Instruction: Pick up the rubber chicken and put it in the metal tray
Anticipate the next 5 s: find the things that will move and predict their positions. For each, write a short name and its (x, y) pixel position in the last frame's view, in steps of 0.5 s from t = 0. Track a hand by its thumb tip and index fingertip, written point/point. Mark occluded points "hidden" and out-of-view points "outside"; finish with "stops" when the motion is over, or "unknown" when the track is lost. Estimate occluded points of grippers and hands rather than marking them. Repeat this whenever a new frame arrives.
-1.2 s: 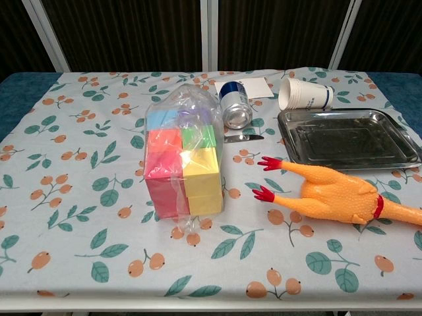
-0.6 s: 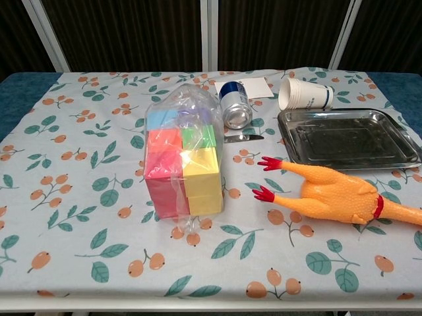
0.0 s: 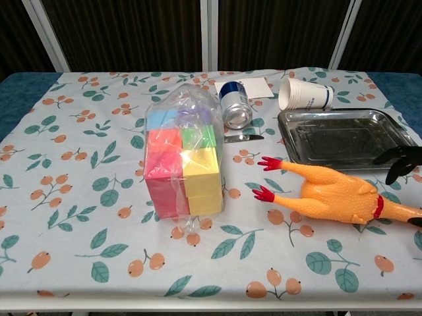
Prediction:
orange rubber chicken: (348, 197) (348, 197) (344, 190) (340, 101) (259, 11) (182, 7) (145, 10) (130, 11) (134, 12) (141, 10) (143, 8)
left black robot hand: outside outside outside outside (29, 17)/(23, 0) (81, 20)/(72, 0) (104, 20)/(93, 1) (114, 26)/(96, 11) (114, 27)/(92, 20) (107, 30)/(94, 19) (104, 32)/(91, 14)
right black robot hand: (408, 221)/(373, 163) (391, 223)/(368, 184) (384, 206)/(368, 181) (392, 102)/(381, 86) (355, 3)/(356, 0) outside outside outside (183, 2)/(185, 0) (191, 3)/(191, 0) (196, 0)/(197, 0)

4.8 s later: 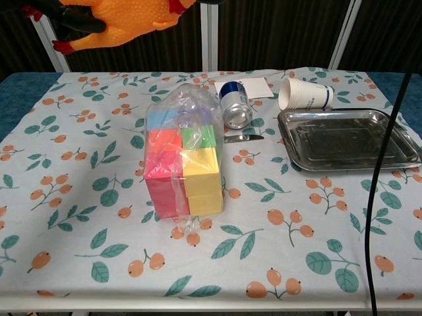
orange rubber chicken: (138, 8) (152, 9) (138, 14) (128, 18) (133, 16) (136, 19) (180, 18) (315, 19) (344, 89) (352, 124) (349, 136)
left black robot hand: (105, 27)/(94, 13) (101, 43)/(84, 16) (108, 36)/(93, 14) (118, 41)/(99, 18) (115, 32)/(94, 32) (115, 37)/(94, 38) (87, 45)/(75, 23) (38, 45)/(17, 13) (33, 51)/(10, 17) (25, 54)/(9, 22) (15, 51)/(0, 20)
right black robot hand: (196, 0)/(197, 0) outside (196, 0)/(193, 0) (181, 7)/(183, 0) (177, 13)/(181, 0) (182, 20)/(186, 0) (228, 7)/(231, 0) (359, 24)/(365, 3) (384, 98)/(377, 81) (392, 134)/(379, 111) (405, 142)/(384, 99)

